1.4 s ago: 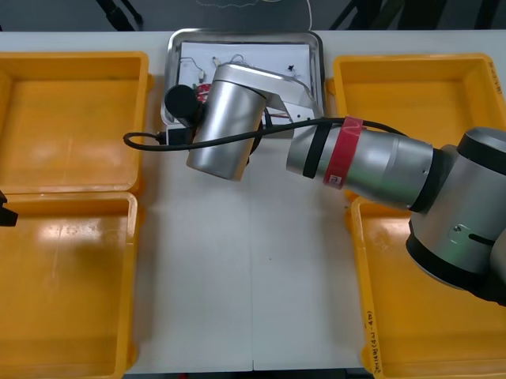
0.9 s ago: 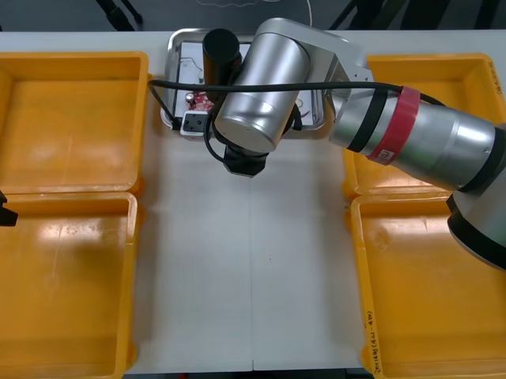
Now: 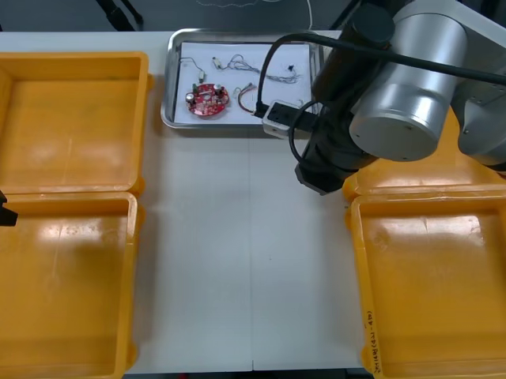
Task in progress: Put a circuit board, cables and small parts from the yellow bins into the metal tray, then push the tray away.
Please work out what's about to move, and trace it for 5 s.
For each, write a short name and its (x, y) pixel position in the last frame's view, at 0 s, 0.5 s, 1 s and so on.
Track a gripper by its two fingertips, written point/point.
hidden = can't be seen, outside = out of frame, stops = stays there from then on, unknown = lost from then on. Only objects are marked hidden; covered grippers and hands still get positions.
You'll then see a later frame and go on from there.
robot's right gripper: (303, 181)/(315, 157) (343, 201)/(360, 179) (378, 213)/(398, 196) (404, 231)/(429, 218) (405, 233)/(431, 226) (407, 248)/(435, 246) (406, 252)/(433, 252) (406, 252)/(433, 251) (406, 252)/(433, 251) (406, 252)/(433, 251) (403, 255)/(430, 255)

